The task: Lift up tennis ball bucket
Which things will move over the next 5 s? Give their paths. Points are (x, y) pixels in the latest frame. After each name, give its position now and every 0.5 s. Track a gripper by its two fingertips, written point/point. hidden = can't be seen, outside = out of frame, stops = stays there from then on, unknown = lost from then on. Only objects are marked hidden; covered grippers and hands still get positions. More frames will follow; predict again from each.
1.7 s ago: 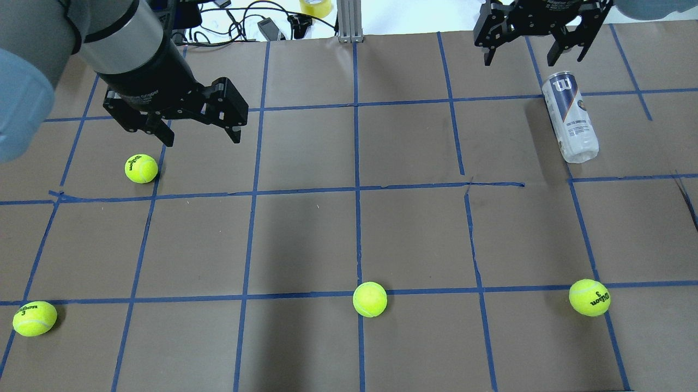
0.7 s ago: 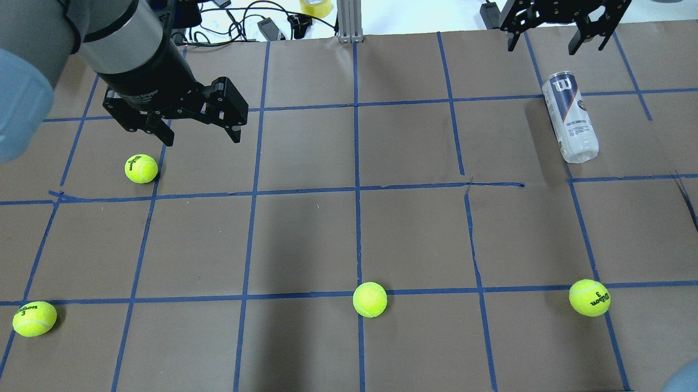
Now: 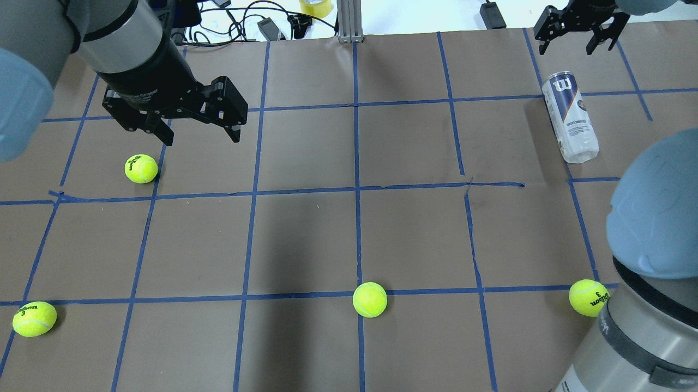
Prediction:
white and blue tennis ball can: (570, 117) (570, 117) (572, 117) (573, 119) (573, 116) (568, 110) (536, 105) (477, 103) (427, 113) (400, 125) (374, 136)
robot's right gripper: (543, 50)/(587, 51) (548, 72)/(588, 71) (553, 85)/(590, 82) (547, 91)/(582, 88) (548, 93)/(576, 91) (545, 83)/(573, 79) (510, 78)/(536, 69) (435, 88)/(455, 71) (382, 111)/(393, 87) (352, 140)/(352, 114) (334, 159)/(329, 132)

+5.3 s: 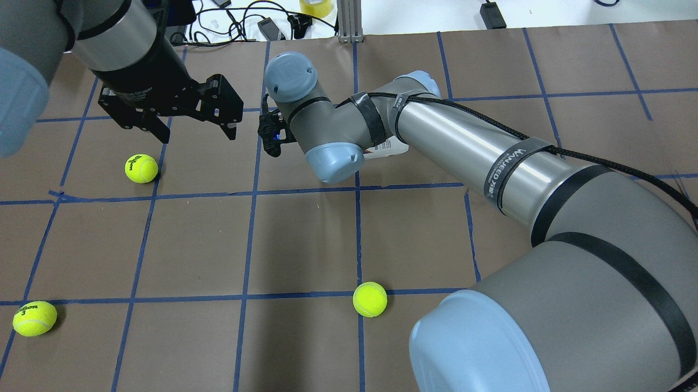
white and blue tennis ball can: (361, 143) (355, 158) (352, 166) (349, 168) (346, 170) (342, 172) (342, 163) (344, 151) (345, 138) (345, 134) (344, 143)
robot's left gripper: (171, 139)/(231, 134) (171, 139)/(231, 135) (170, 140)/(230, 136) (168, 139)/(229, 135) (168, 139)/(228, 135) (167, 139)/(228, 135) (168, 139)/(228, 135) (169, 139)/(226, 131) (217, 144)/(262, 129) (258, 129)/(291, 113) (283, 126)/(310, 107)
robot's right gripper: (327, 167)/(322, 141) (320, 180)/(316, 154) (315, 187)/(312, 160) (312, 188)/(310, 160) (305, 190)/(305, 163) (309, 180)/(313, 148) (321, 162)/(330, 128) (388, 115)/(404, 84) (439, 99)/(464, 69) (460, 96)/(494, 69) (463, 91)/(503, 69)

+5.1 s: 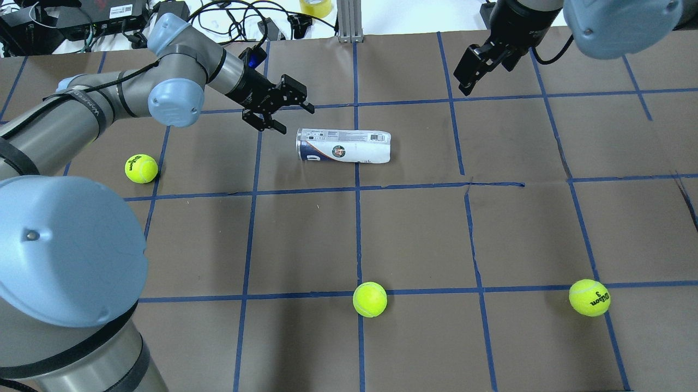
white and blue tennis ball can: (344, 146) (344, 146) (344, 147) (346, 144) (349, 128) (335, 114) (308, 107) (299, 109) (296, 109) stops
robot's left gripper: (287, 130)/(312, 111) (294, 147)/(318, 129) (310, 139)/(318, 132) (319, 123)/(323, 119) (333, 98)/(334, 96) (326, 79)/(328, 77) (310, 77)/(312, 76) (308, 84)/(311, 84) (308, 86)/(311, 86) (312, 90)/(316, 90) (295, 86)/(327, 87)
robot's right gripper: (465, 91)/(504, 69) (476, 85)/(524, 69) (481, 86)/(534, 75) (483, 89)/(539, 81) (480, 88)/(538, 84) (478, 90)/(536, 89) stops

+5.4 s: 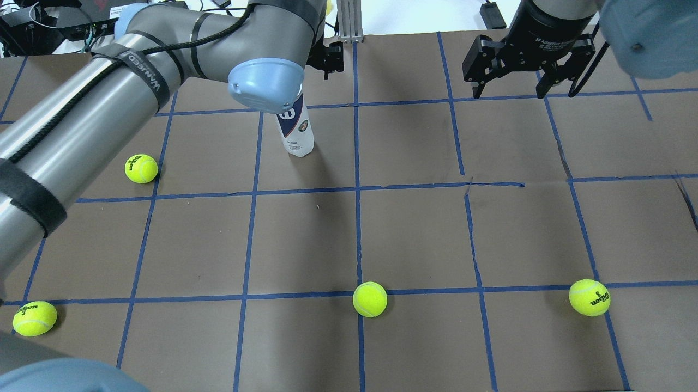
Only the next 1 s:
robot's left gripper: (277, 73)/(322, 74) (254, 78)/(308, 78) (194, 115)/(256, 116)

